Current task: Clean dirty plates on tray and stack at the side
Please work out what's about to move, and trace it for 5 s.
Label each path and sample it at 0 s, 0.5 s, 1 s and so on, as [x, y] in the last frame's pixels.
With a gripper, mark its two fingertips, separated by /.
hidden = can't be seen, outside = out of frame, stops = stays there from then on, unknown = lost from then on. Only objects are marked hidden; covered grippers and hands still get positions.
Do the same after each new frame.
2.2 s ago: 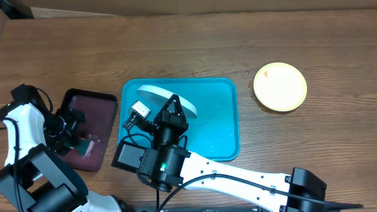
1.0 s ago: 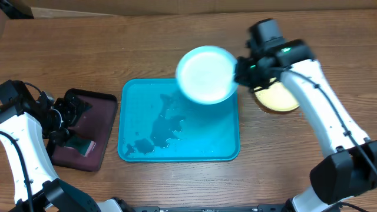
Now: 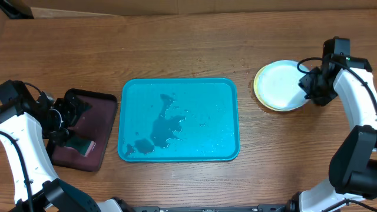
robot's right gripper: [303, 89]/[312, 98] [279, 93]/[295, 108] [250, 123]/[278, 132] [247, 127]/[277, 134] [248, 126]/[277, 132] [256, 117]/[282, 115] [263, 123]/[289, 116] [262, 125]/[288, 116] [269, 122]/[297, 118] [271, 121]/[302, 117] [271, 121]/[302, 117]

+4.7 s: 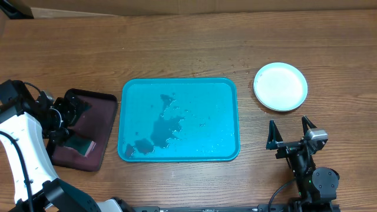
robot's left gripper: [75, 130]/[91, 105] [75, 130]/[91, 105] [71, 136]/[88, 111] [99, 119]/[126, 107] [110, 128]/[139, 125] [118, 120]/[148, 123] [113, 121]/[144, 123] [110, 124]/[141, 125] [108, 122]/[139, 123] stops

